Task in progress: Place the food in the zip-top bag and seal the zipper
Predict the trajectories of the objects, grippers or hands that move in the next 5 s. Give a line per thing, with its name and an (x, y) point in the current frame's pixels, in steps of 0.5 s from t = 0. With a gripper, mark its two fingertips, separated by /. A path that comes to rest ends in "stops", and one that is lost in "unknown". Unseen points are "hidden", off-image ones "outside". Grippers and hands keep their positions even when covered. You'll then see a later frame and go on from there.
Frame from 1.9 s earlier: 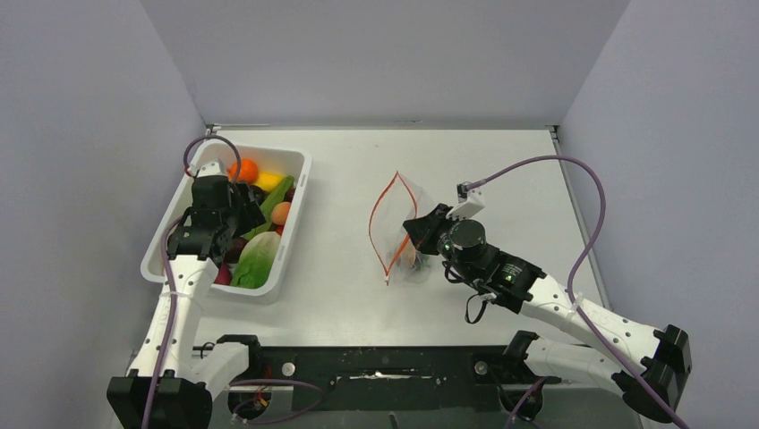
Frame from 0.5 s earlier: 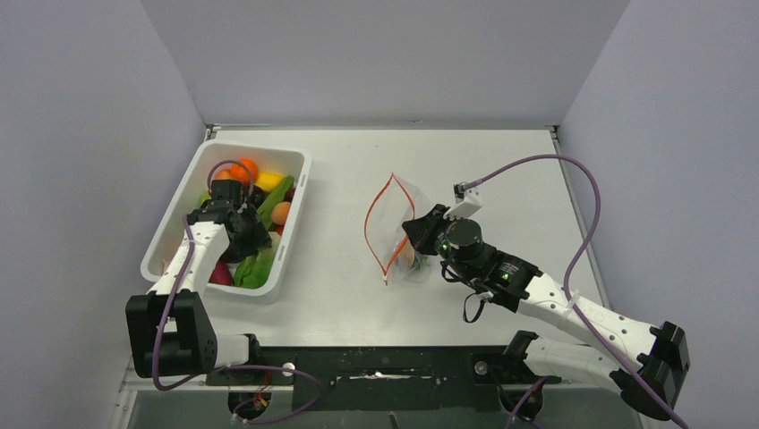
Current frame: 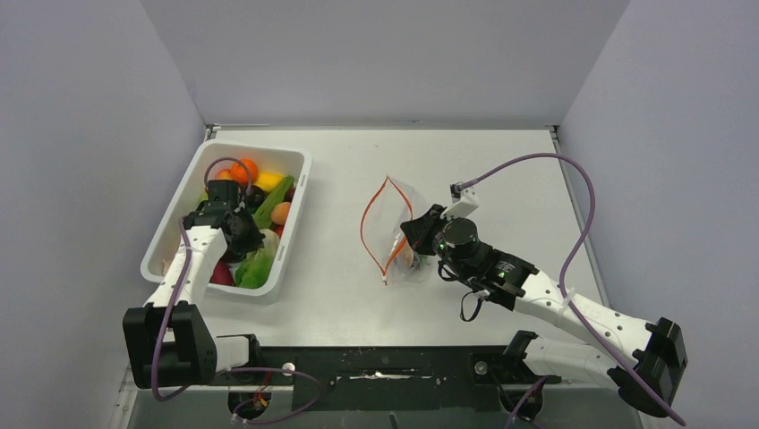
clear zip-top bag with red zipper: (396, 231) (396, 231) (395, 231) (390, 229) (382, 223) (373, 217) (378, 215) (379, 220) (369, 226) (379, 223) (394, 220)
green lettuce: (256, 258) (255, 248) (251, 226) (262, 221) (297, 232) (332, 243) (340, 246) (338, 249) (335, 261) (343, 260) (359, 255)
robot's left gripper: (260, 246)/(260, 245) (251, 226)/(251, 226) (243, 203)/(243, 203) (260, 191)/(260, 191) (293, 199)/(294, 199) (330, 221)/(330, 221) (340, 224)/(340, 224) (338, 227)/(338, 227) (336, 241)/(336, 241) (338, 237)/(339, 237) (348, 227)/(349, 227)
robot's right gripper: (405, 225)/(405, 225) (405, 225)/(405, 225) (401, 226)/(401, 226) (398, 221)/(398, 221) (397, 212)/(397, 212) (388, 206)/(388, 206) (378, 204)/(378, 204) (366, 215)/(366, 215) (368, 216)/(368, 216) (362, 227)/(362, 227) (364, 237)/(364, 237)

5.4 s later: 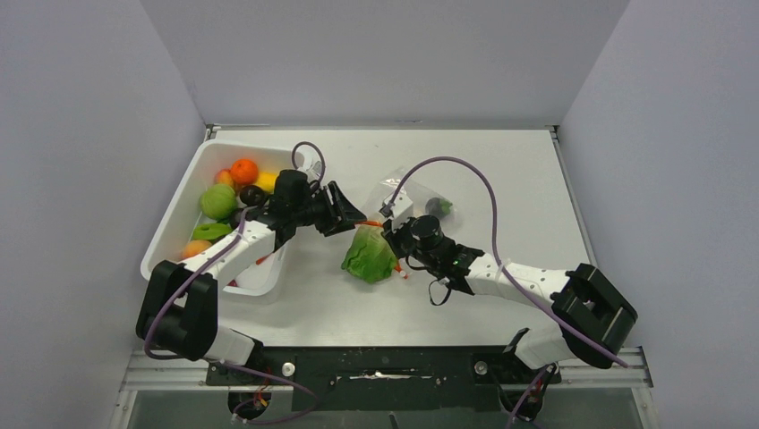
clear zip-top bag with red zipper: (408, 217) (407, 217) (406, 216) (406, 216) (387, 217) (376, 217) (377, 220) (379, 228) (381, 237) (384, 239) (387, 242)
green lettuce: (372, 251) (375, 250) (377, 249) (378, 249) (371, 234) (365, 221) (367, 220) (368, 225) (368, 230) (371, 235) (374, 239)
robot's left gripper: (355, 225)/(364, 218) (346, 230)/(362, 227) (352, 253)/(374, 253) (364, 258)/(364, 258) (364, 244)/(365, 244) (358, 234)/(358, 234) (357, 235)/(358, 235) (361, 241)/(362, 241) (355, 246)/(364, 245) (337, 220)/(349, 219) (342, 245)/(351, 245)
robot's right gripper: (385, 232)/(385, 232) (389, 229)/(389, 229) (388, 227)/(388, 227) (385, 229)/(385, 229) (372, 228)/(372, 228) (360, 236)/(360, 236) (352, 239)/(352, 239) (351, 236)/(351, 236) (352, 233)/(352, 233) (380, 219)/(380, 219) (383, 216)/(383, 216)

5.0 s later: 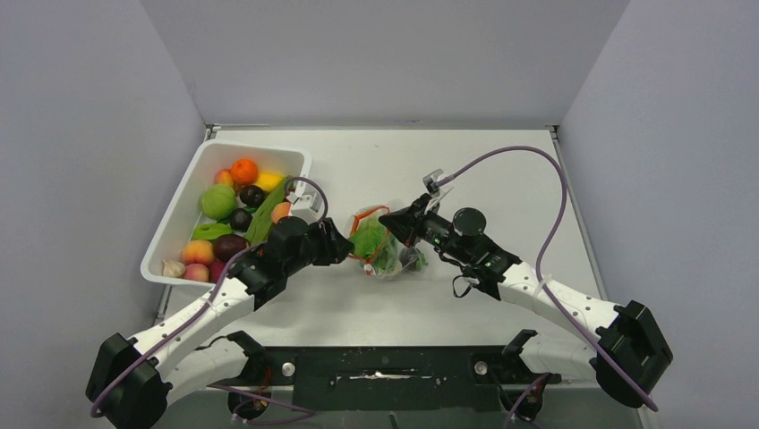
clear zip-top bag with red zipper: (387, 242) (390, 241) (391, 237) (391, 235) stops
green lettuce: (374, 239) (376, 243) (386, 243) (391, 242) stops
robot's left gripper: (342, 245)/(351, 244) (352, 254)/(356, 253) (355, 252)/(355, 252) (357, 216)/(357, 216) (355, 208)/(355, 208) (365, 201)/(365, 201) (365, 200)/(365, 200) (349, 198)/(358, 197) (298, 176)/(318, 173) (248, 190)/(261, 184) (261, 214)/(276, 204)
robot's right gripper: (383, 216)/(383, 216) (383, 217)/(383, 217) (386, 216)/(386, 216) (394, 211)/(394, 211) (403, 210)/(403, 210) (406, 203)/(406, 203) (407, 207)/(407, 207) (406, 209)/(406, 209) stops

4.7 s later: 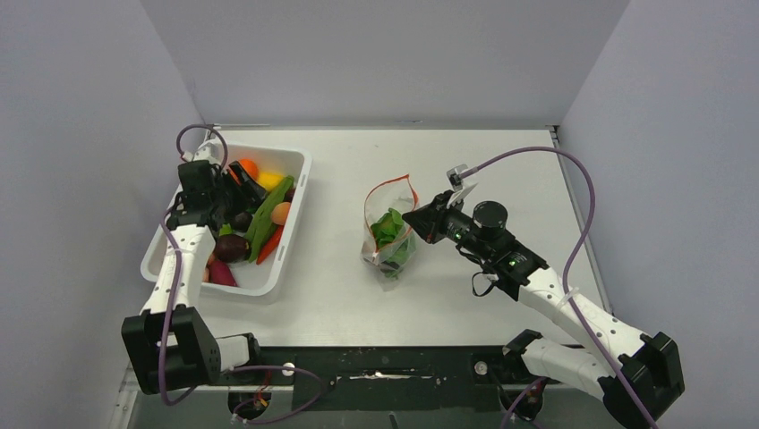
clear zip-top bag with red zipper: (390, 229) (390, 230) (389, 231) (390, 233) (390, 233) (390, 234) (389, 235) (382, 240) stops
green lettuce: (391, 236) (391, 238) (390, 241) (391, 243) (391, 243) (391, 243) (390, 245) stops
orange-pink peach: (281, 213) (281, 213) (281, 213) (281, 213) (278, 214) (270, 207) (275, 197) (337, 203) (360, 211) (363, 226) (363, 250)
robot's left gripper: (248, 201)/(264, 191) (264, 217)/(278, 207) (272, 216)/(286, 206) (274, 215)/(285, 206) (271, 216)/(282, 208) (255, 211)/(267, 202) (256, 200)/(269, 193) (315, 195)/(327, 195) (351, 206)/(363, 208) stops
robot's right gripper: (405, 215)/(405, 215) (405, 214)/(405, 214) (405, 213)/(405, 213) (406, 213)/(406, 213) (406, 213)/(406, 213) (406, 213)/(406, 213) (399, 218)/(399, 218) (388, 219)/(388, 219) stops

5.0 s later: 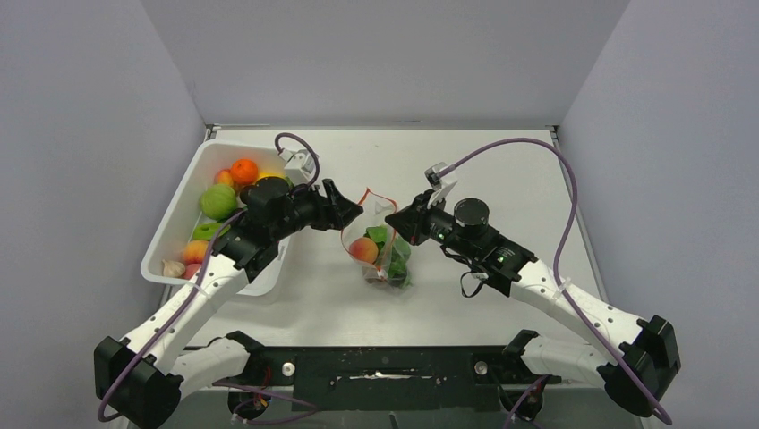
dark purple plum: hidden hidden (241, 219) (241, 219) (241, 219) (241, 219) (242, 220) (244, 222) (250, 215) (260, 207) (295, 200)
robot's left gripper: (344, 205)/(361, 207) (295, 188)/(317, 186) (224, 208)/(240, 199) (225, 216)/(238, 208) (228, 218)/(243, 208) (228, 219)/(243, 209) (231, 221)/(247, 210) (234, 223)/(250, 213) (230, 211)/(246, 201) (250, 204)/(266, 196) (284, 197)/(298, 194)

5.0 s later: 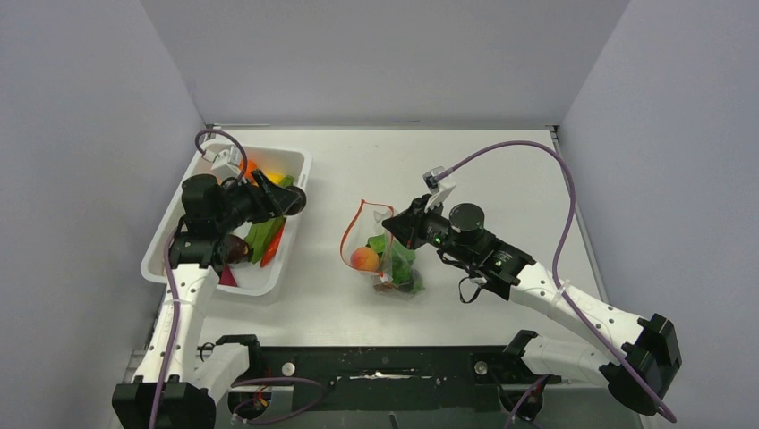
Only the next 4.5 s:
dark purple plum: (293, 200) (323, 205) (358, 228) (369, 236) (373, 238) (374, 238) (375, 236) (379, 236) (386, 237) (390, 237)
robot's left gripper: (282, 197)/(296, 194) (324, 201)/(336, 201) (350, 223)/(361, 224) (348, 224)/(364, 226) (345, 222)/(362, 224) (314, 209)/(336, 209) (265, 203)/(287, 197) (223, 221)/(243, 208) (223, 206)/(242, 192) (236, 197)/(253, 185)

